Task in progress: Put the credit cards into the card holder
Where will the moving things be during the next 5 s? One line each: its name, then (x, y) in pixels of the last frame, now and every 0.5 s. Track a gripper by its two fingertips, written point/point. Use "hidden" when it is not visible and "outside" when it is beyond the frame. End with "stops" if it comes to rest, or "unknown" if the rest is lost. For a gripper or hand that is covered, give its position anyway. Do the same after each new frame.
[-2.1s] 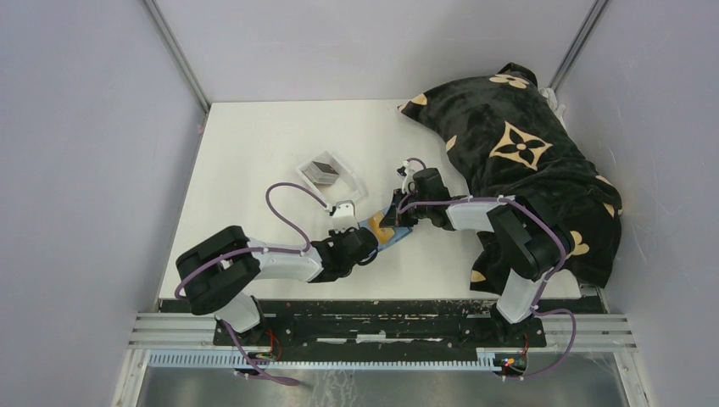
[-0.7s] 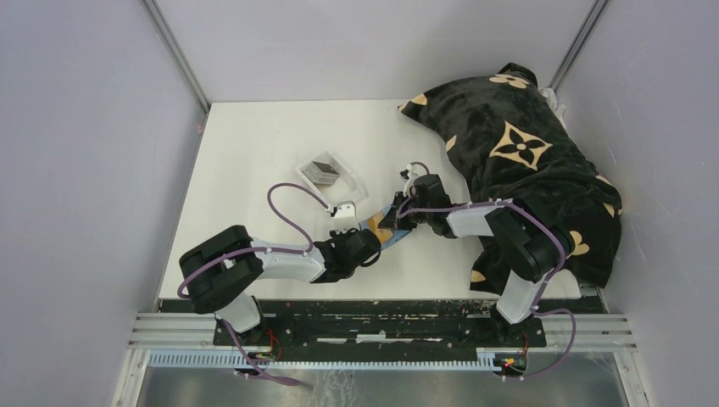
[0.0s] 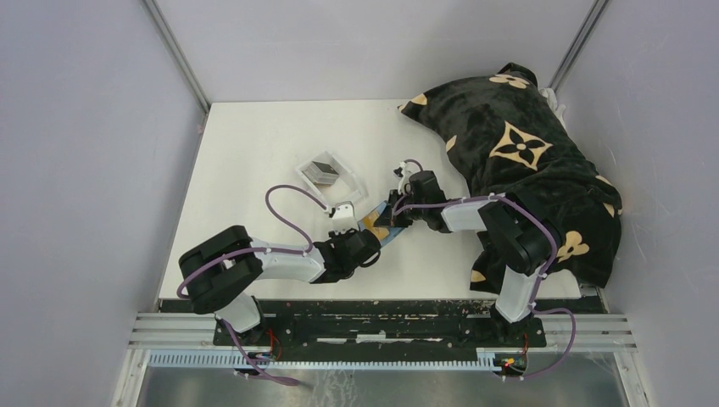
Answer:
gold credit card: (376, 227) (380, 232) (380, 233) (381, 237) stops
robot's right gripper: (376, 227)/(376, 227) (379, 232)/(379, 232) (376, 233)/(376, 233) (372, 236)/(377, 235) (381, 248)/(387, 247) (388, 249)/(396, 247) (389, 248)/(400, 245) (392, 242)/(403, 240) (397, 240)/(397, 240) stops

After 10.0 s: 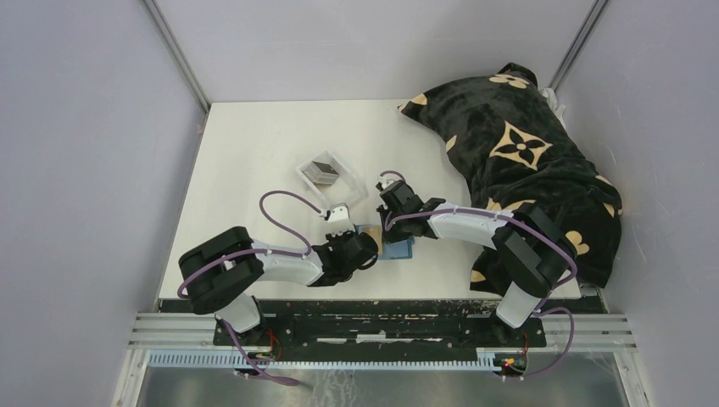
blue card holder: (384, 242) (379, 242) (373, 242) (367, 243) stops
gold credit card: (374, 241) (368, 242) (363, 243) (357, 244) stops
robot's left gripper: (354, 243)/(354, 243) (354, 243)/(354, 243) (345, 245)/(346, 245) (332, 242)/(338, 241) (315, 234)/(344, 229) (311, 255)/(338, 251) (317, 256)/(339, 250) (319, 255)/(340, 248) (311, 247)/(330, 239) (298, 240)/(321, 230) (284, 237)/(305, 224)
robot's right gripper: (383, 240)/(383, 240) (381, 240)/(381, 240) (379, 236)/(388, 233) (381, 223)/(393, 217) (387, 193)/(413, 184) (391, 226)/(414, 218) (386, 244)/(408, 238) (383, 248)/(405, 244) (381, 235)/(403, 229) (322, 177)/(340, 162) (313, 169)/(328, 156)

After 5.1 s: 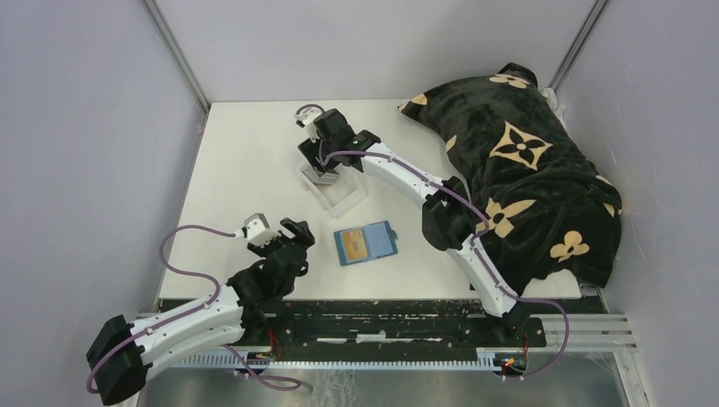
robot's left gripper: (281, 236)/(302, 222) (280, 228)/(299, 213) (285, 224)/(304, 210) (288, 224)/(306, 210) (289, 223)/(307, 209) stops
robot's right gripper: (313, 168)/(328, 155) (312, 169)/(326, 159) (311, 170)/(321, 165) (310, 170)/(317, 167) (309, 171)/(316, 168) (307, 171)/(317, 166) (308, 170)/(320, 164) (311, 172)/(318, 169) stops

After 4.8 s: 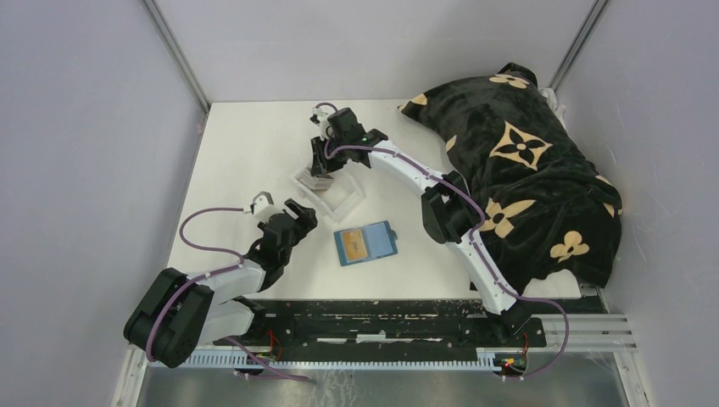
robot's left gripper: (294, 223)/(311, 210) (295, 223)/(312, 211) (295, 225)/(313, 212) (296, 225)/(313, 213) (296, 225)/(313, 213) (298, 222)/(314, 211) (302, 211)/(309, 206) (303, 208)/(308, 203) stops

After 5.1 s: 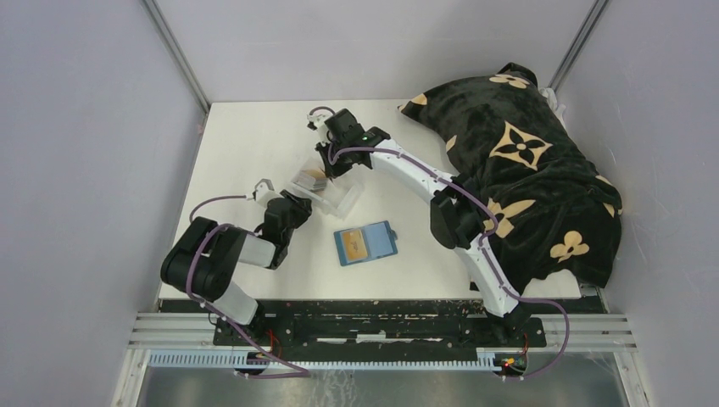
black credit card: (327, 169) (333, 182) (346, 201) (356, 228) (360, 232) (356, 236) stops
robot's left gripper: (303, 204)/(308, 200) (296, 200)/(303, 195) (303, 201)/(315, 196) (334, 211)/(346, 217) (342, 223)/(351, 232) (349, 232)/(355, 240) (354, 235)/(354, 235) stops
robot's right gripper: (327, 175)/(327, 175) (333, 172)/(333, 172) (351, 192)/(351, 192) (363, 219)/(363, 219) (367, 223)/(367, 223) (362, 227)/(362, 227) (363, 227)/(363, 227) (363, 222)/(368, 220) (374, 206)/(381, 205) (384, 211)/(389, 211) (389, 213)/(394, 213)

